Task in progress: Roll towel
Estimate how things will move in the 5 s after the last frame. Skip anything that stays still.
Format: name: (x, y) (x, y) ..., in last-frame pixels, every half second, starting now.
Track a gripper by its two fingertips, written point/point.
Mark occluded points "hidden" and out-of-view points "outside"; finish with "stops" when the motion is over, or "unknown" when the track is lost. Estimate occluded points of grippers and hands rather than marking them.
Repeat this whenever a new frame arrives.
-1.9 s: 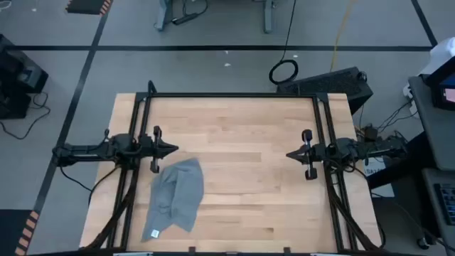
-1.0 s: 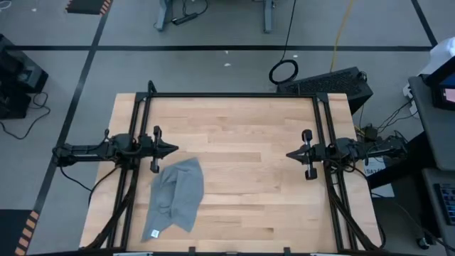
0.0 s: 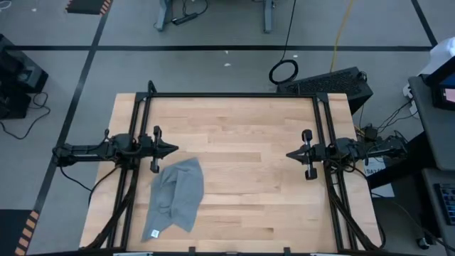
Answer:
robot's left gripper: (179, 148)/(179, 149) (179, 148)/(179, 149) (179, 148)/(179, 149) (179, 148)/(179, 149) (179, 148)/(179, 149) (179, 148)/(179, 149) (177, 145)/(177, 146) (170, 137)/(170, 138) (183, 148)/(182, 149) (189, 181)/(189, 182) (180, 191)/(180, 198)
robot's right gripper: (286, 155)/(286, 155) (286, 155)/(286, 155) (286, 155)/(286, 155) (286, 154)/(286, 154) (289, 148)/(289, 148) (287, 138)/(287, 138) (269, 147)/(269, 147) (253, 159)/(253, 159) (234, 169)/(234, 169) (220, 178)/(220, 178) (214, 180)/(214, 178)

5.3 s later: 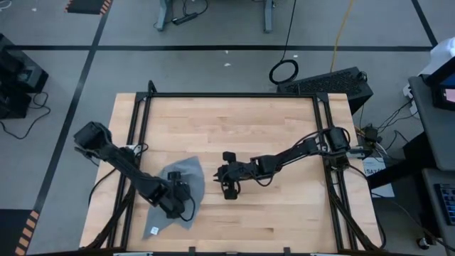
gray towel: (176, 195) (185, 186) (185, 186) (186, 185) (186, 185) (189, 185) (202, 187) (206, 187) stops
robot's left gripper: (185, 191)/(185, 198) (196, 184)/(196, 184) (206, 169)/(206, 169) (210, 165)/(210, 165) (211, 165)/(211, 165) (210, 173)/(210, 176) (210, 187)/(211, 194) (195, 175)/(197, 181) (200, 171)/(202, 177) (201, 173)/(202, 174) (204, 174)/(204, 175)
robot's right gripper: (214, 181)/(214, 177) (219, 202)/(216, 196) (213, 197)/(211, 188) (212, 194)/(211, 187) (214, 186)/(214, 185) (226, 180)/(226, 180) (243, 163)/(243, 163) (250, 162)/(250, 162) (250, 165)/(250, 165) (251, 166)/(251, 166) (252, 168)/(252, 168)

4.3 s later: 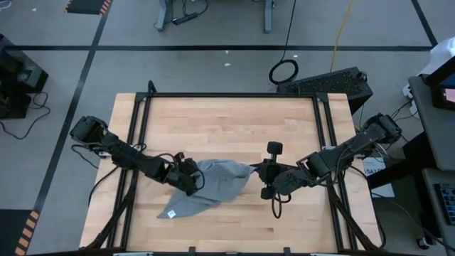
gray towel: (208, 187) (208, 187) (208, 187) (208, 187) (208, 187) (208, 187) (208, 187) (208, 187) (213, 183) (222, 177) (231, 171)
robot's left gripper: (197, 169)/(200, 176) (203, 174)/(203, 174) (200, 174)/(200, 177) (198, 174)/(198, 177) (200, 177)/(200, 177) (195, 174)/(196, 178) (197, 177)/(198, 179) (200, 178)/(200, 178) (194, 157)/(194, 157) (160, 128)/(160, 128) (156, 186)/(155, 186)
robot's right gripper: (251, 165)/(251, 165) (251, 169)/(251, 169) (253, 171)/(253, 171) (253, 171)/(253, 171) (253, 171)/(253, 171) (253, 171)/(253, 171) (253, 171)/(253, 171) (253, 171)/(253, 171) (256, 162)/(256, 162) (283, 125)/(283, 125) (284, 148)/(284, 148)

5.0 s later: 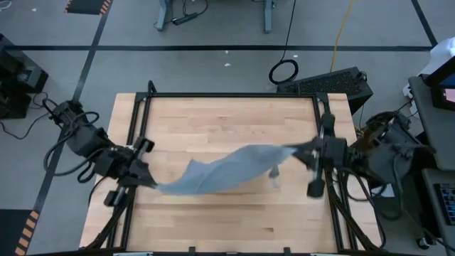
gray towel: (231, 171) (228, 166) (224, 162) (222, 158) (223, 157) (223, 157) (223, 163) (223, 169) (223, 171) stops
robot's left gripper: (156, 186)/(155, 186) (175, 128)/(175, 128) (182, 116)/(182, 116) (188, 118)/(188, 118) (186, 114)/(186, 114) (188, 115)/(188, 115) (190, 134)/(190, 134) (179, 158)/(179, 158) (176, 164)/(176, 164) (175, 167)/(175, 167) (175, 168)/(175, 168)
robot's right gripper: (284, 148)/(284, 148) (278, 144)/(278, 144) (272, 127)/(272, 127) (262, 135)/(262, 135) (265, 123)/(265, 123) (264, 122)/(264, 122) (265, 144)/(265, 144) (270, 164)/(270, 164) (268, 176)/(268, 176) (267, 183)/(267, 183) (267, 192)/(267, 191)

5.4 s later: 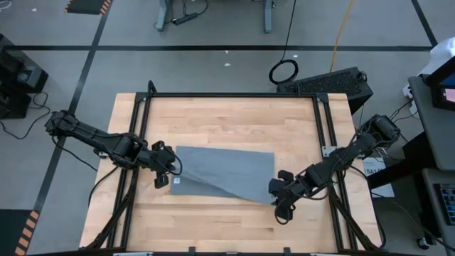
gray towel: (223, 174) (223, 174) (223, 174) (223, 174) (224, 174) (224, 174) (223, 171) (224, 161) (222, 159) (221, 164) (221, 168)
robot's left gripper: (175, 168)/(175, 168) (174, 168)/(174, 168) (174, 168)/(174, 168) (174, 168)/(174, 168) (176, 167)/(176, 167) (178, 162)/(178, 162) (181, 132)/(181, 132) (179, 120)/(179, 120) (174, 115)/(174, 115) (176, 129)/(176, 130) (178, 143)/(178, 143)
robot's right gripper: (272, 204)/(273, 197) (264, 201)/(264, 200) (270, 210)/(270, 202) (270, 204)/(270, 200) (274, 201)/(274, 200) (277, 191)/(277, 191) (278, 154)/(278, 154) (278, 136)/(278, 136) (276, 132)/(276, 132) (271, 144)/(271, 144) (272, 158)/(272, 158)

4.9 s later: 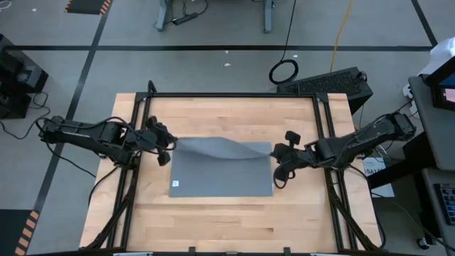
robot's left gripper: (177, 139)/(177, 139) (175, 146)/(175, 146) (175, 149)/(175, 149) (174, 154)/(174, 154) (172, 158)/(172, 158) (172, 158)/(172, 158) (172, 158)/(172, 158) (171, 161)/(171, 164) (171, 159)/(171, 166) (184, 157)/(185, 164) (209, 154)/(211, 161)
robot's right gripper: (271, 155)/(271, 155) (272, 165)/(272, 165) (271, 172)/(271, 172) (271, 179)/(271, 179) (272, 186)/(272, 186) (274, 196)/(274, 193) (269, 195)/(269, 189) (250, 202)/(249, 198) (250, 201)/(249, 197) (246, 188)/(246, 185) (238, 166)/(238, 166)

